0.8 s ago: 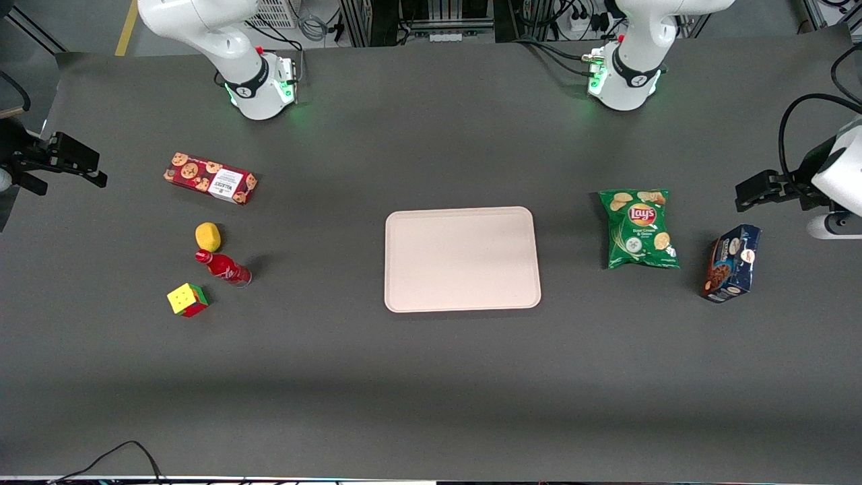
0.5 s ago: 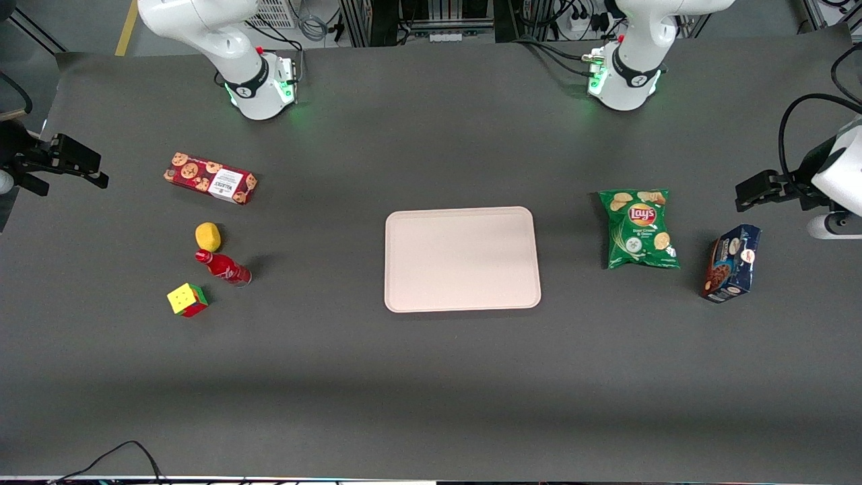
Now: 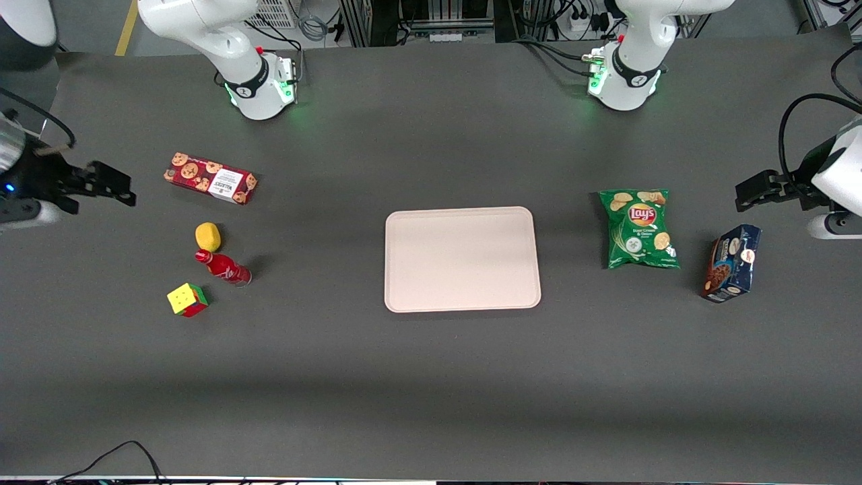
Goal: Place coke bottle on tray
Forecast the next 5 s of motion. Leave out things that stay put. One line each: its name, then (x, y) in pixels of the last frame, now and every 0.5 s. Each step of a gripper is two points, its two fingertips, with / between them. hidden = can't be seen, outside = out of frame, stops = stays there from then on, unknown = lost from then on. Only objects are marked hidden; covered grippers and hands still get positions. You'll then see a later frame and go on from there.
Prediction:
red coke bottle: (225, 268) (225, 268) (225, 268) (225, 268) (225, 268) (221, 265) (216, 261) (237, 244) (300, 237) (378, 253) (407, 265)
gripper: (80, 208)/(132, 201) (136, 254)/(182, 248) (176, 259)/(216, 254) (185, 257)/(223, 252) (193, 259)/(221, 254) (201, 259)/(214, 257) (191, 251)/(204, 248) (185, 222)/(201, 218) (269, 216)/(286, 215) (368, 240)/(383, 239) (393, 260)/(408, 261)

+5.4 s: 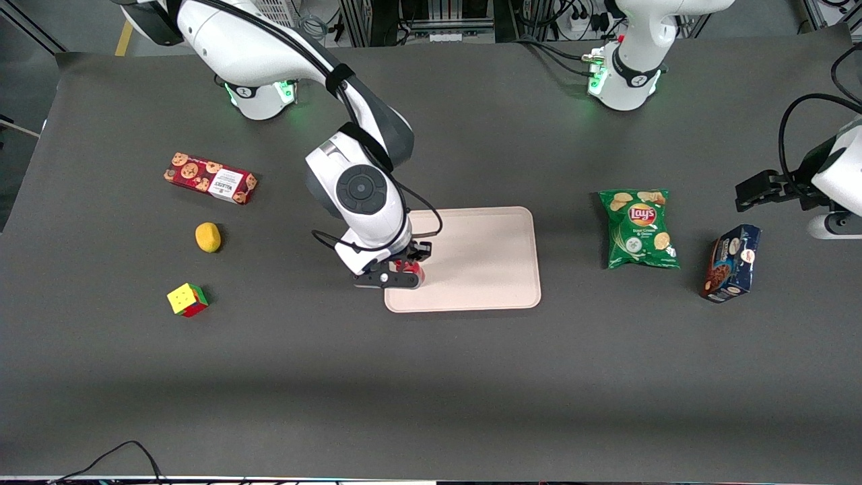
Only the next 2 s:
gripper: (398, 261)/(412, 262) (395, 258)/(416, 259) (381, 259)/(421, 262) (289, 258)/(335, 262) (166, 227)/(213, 228)

